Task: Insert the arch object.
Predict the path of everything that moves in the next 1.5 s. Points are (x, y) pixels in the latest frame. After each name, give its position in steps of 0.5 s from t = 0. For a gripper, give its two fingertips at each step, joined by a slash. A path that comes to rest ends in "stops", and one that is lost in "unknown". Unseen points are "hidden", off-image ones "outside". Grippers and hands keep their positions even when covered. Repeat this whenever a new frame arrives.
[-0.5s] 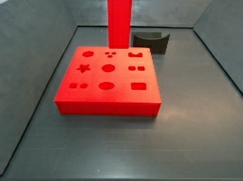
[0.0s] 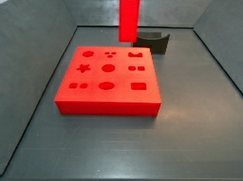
long red arch peg: (129, 20) (133, 20) (139, 24) (138, 28)
robot gripper: outside outside (133, 3)/(151, 4) (131, 11)/(150, 12)

